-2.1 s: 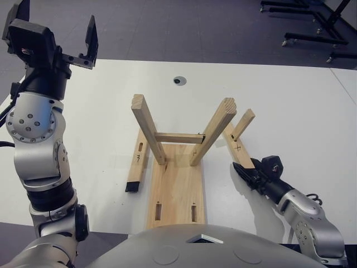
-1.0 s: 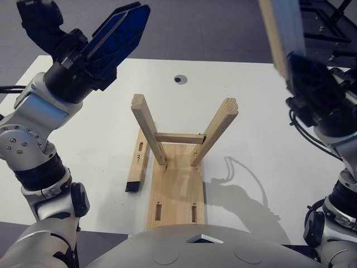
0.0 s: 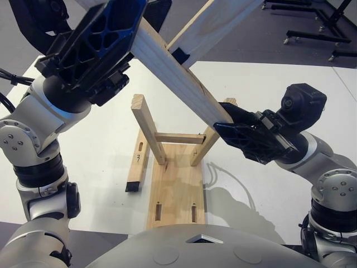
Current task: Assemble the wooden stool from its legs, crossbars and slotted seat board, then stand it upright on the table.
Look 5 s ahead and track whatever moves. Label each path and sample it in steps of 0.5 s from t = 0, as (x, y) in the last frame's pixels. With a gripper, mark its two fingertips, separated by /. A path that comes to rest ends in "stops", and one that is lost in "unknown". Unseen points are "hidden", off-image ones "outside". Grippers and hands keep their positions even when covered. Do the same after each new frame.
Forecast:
wooden seat board with two legs and crossbar: (179, 165) (179, 165) (179, 165) (179, 165) (179, 165) (179, 165) (182, 164) (185, 163) stops
wooden leg marked 4 with crossbar: (170, 47) (170, 50) (170, 53) (170, 57) (173, 63) (170, 63) (158, 72) (145, 82) (133, 91) (151, 123) (170, 155)
left gripper: (172, 0)/(145, 0) (171, 11)/(151, 13) (170, 23)/(158, 26) (169, 33)/(165, 37) (170, 40)/(165, 45) (167, 31)/(162, 35) (159, 37)/(151, 45) (150, 44)/(139, 55) (142, 51)/(127, 65) (160, 96)/(153, 115) (178, 141)/(178, 166)
right gripper: (218, 103)/(214, 125) (210, 105)/(204, 127) (203, 107)/(195, 129) (196, 109)/(187, 132) (185, 116)/(177, 139) (176, 114)/(166, 137) (204, 105)/(201, 136) (232, 95)/(236, 135) (260, 85)/(271, 133) (234, 119)/(243, 156) (209, 152)/(215, 178)

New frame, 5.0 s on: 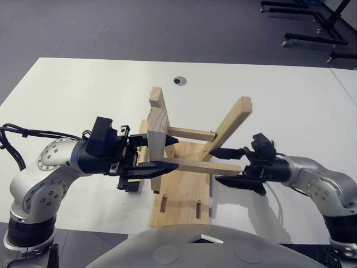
wooden seat board with two legs and crossbar: (187, 161) (188, 161) (189, 160) (190, 159) (189, 160) (189, 160) (184, 161) (180, 154) (182, 154) (183, 145) (184, 141)
wooden leg marked 4 with crossbar: (170, 155) (177, 163) (184, 170) (190, 178) (191, 186) (191, 187) (191, 193) (188, 185) (188, 190) (180, 184) (177, 181)
left gripper: (178, 141)/(178, 166) (184, 148)/(185, 173) (189, 156)/(191, 181) (194, 164)/(197, 188) (194, 172)/(199, 197) (194, 172)/(199, 197) (194, 178)/(198, 204) (189, 170)/(196, 195) (190, 176)/(196, 202) (177, 171)/(184, 199) (159, 161)/(167, 195)
right gripper: (209, 152)/(215, 178) (210, 152)/(215, 178) (211, 151)/(215, 177) (213, 150)/(215, 176) (224, 150)/(228, 175) (229, 152)/(234, 176) (231, 155)/(237, 180) (235, 155)/(244, 180) (234, 154)/(242, 179) (232, 154)/(239, 179) (231, 154)/(237, 179)

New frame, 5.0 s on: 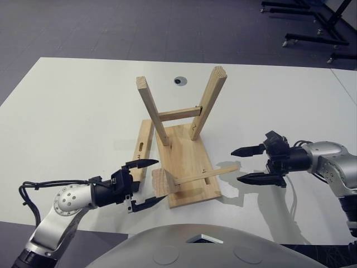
slotted wooden leg marked 3: (140, 155) (140, 155) (138, 152) (136, 151) (133, 149) (127, 137) (118, 109) (109, 80) (160, 59) (217, 51) (248, 58)
left gripper: (159, 161)/(167, 195) (125, 135)/(144, 155) (119, 140)/(138, 152) (123, 145)/(143, 156) (125, 150)/(142, 158) (119, 143)/(133, 148) (107, 119)/(123, 123) (96, 96)/(114, 99) (136, 77)/(148, 89) (171, 75)/(179, 95) (174, 82)/(181, 105)
right gripper: (231, 154)/(237, 179) (229, 162)/(230, 185) (225, 165)/(224, 188) (226, 169)/(221, 190) (226, 171)/(220, 188) (227, 166)/(222, 178) (233, 151)/(226, 163) (239, 135)/(230, 149) (250, 62)/(263, 86) (246, 12)/(272, 42) (234, 19)/(253, 46)

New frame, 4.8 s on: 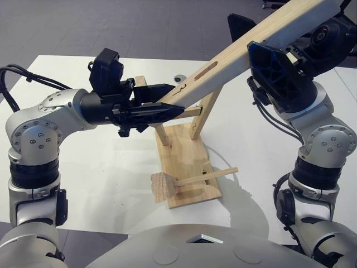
wooden seat board with two legs and crossbar: (185, 141) (185, 141) (185, 141) (184, 141) (184, 141) (184, 140) (183, 137) (181, 135) (179, 134) stops
wooden leg marked 4 with crossbar: (176, 184) (176, 184) (176, 184) (176, 184) (175, 181) (173, 176) (166, 169) (160, 162) (154, 161) (151, 162) (151, 162)
slotted wooden leg marked 3: (245, 56) (252, 62) (259, 69) (272, 88) (277, 98) (274, 96) (272, 95) (264, 116) (252, 138) (250, 146) (252, 150)
left gripper: (176, 87)/(185, 109) (172, 74)/(177, 98) (167, 62)/(168, 88) (168, 84)/(171, 131) (167, 115)/(174, 171) (162, 137)/(172, 184) (153, 141)/(164, 181) (146, 131)/(156, 170) (134, 106)/(138, 146) (132, 102)/(136, 138) (140, 114)/(146, 147)
right gripper: (229, 15)/(249, 43) (242, 26)/(259, 49) (254, 37)/(268, 56) (270, 64)/(278, 75) (275, 77)/(280, 85) (272, 75)/(277, 83) (270, 74)/(276, 82) (262, 98)/(264, 110) (245, 123)/(244, 140) (239, 131)/(239, 152) (238, 136)/(239, 157)

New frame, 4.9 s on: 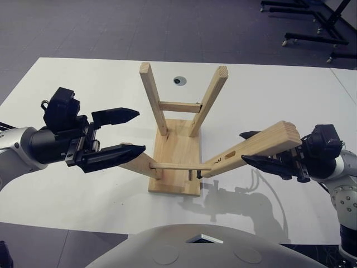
wooden seat board with two legs and crossbar: (178, 135) (178, 135) (177, 135) (175, 134) (175, 134) (175, 134) (174, 134) (172, 134) (171, 134) stops
wooden leg marked 4 with crossbar: (151, 162) (151, 162) (151, 163) (150, 164) (150, 165) (150, 165) (150, 165) (147, 165) (145, 164) (143, 165) (142, 165)
slotted wooden leg marked 3: (254, 149) (244, 154) (235, 158) (233, 157) (231, 157) (231, 158) (226, 160) (221, 160) (219, 159) stops
left gripper: (139, 113)/(146, 147) (141, 115)/(148, 147) (142, 117)/(150, 148) (145, 118)/(154, 151) (147, 118)/(157, 151) (147, 119)/(157, 152) (148, 118)/(158, 152) (153, 110)/(161, 146) (172, 93)/(168, 132) (186, 115)/(178, 152) (188, 126)/(180, 162)
right gripper: (239, 135)/(241, 156) (231, 140)/(232, 162) (224, 145)/(224, 166) (221, 144)/(221, 166) (218, 145)/(219, 167) (215, 147)/(218, 170) (211, 150)/(213, 171) (206, 149)/(208, 171) (204, 149)/(206, 170) stops

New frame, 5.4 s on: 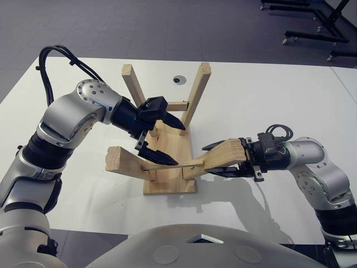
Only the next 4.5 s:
wooden seat board with two legs and crossbar: (168, 134) (168, 134) (168, 134) (167, 135) (164, 134) (161, 133) (163, 132) (165, 129) (167, 128) (173, 123)
wooden leg marked 4 with crossbar: (142, 165) (143, 165) (142, 165) (140, 164) (136, 163) (133, 162) (139, 158) (144, 153) (146, 151) (153, 144)
slotted wooden leg marked 3: (217, 159) (217, 159) (216, 159) (213, 159) (206, 158) (204, 157) (207, 155) (211, 151) (211, 148) (215, 143)
left gripper: (186, 130)/(178, 164) (182, 131)/(179, 163) (179, 134)/(177, 165) (178, 134)/(177, 166) (164, 115)/(167, 149) (132, 68)/(142, 107) (115, 109)/(118, 147) (115, 117)/(121, 151) (120, 122)/(128, 152) (126, 116)/(137, 144)
right gripper: (202, 149)/(204, 170) (202, 149)/(204, 170) (201, 149)/(203, 170) (198, 150)/(201, 171) (192, 149)/(195, 170) (190, 147)/(192, 168) (194, 145)/(196, 165) (198, 141)/(200, 161) (198, 139)/(200, 158) (202, 134)/(204, 153)

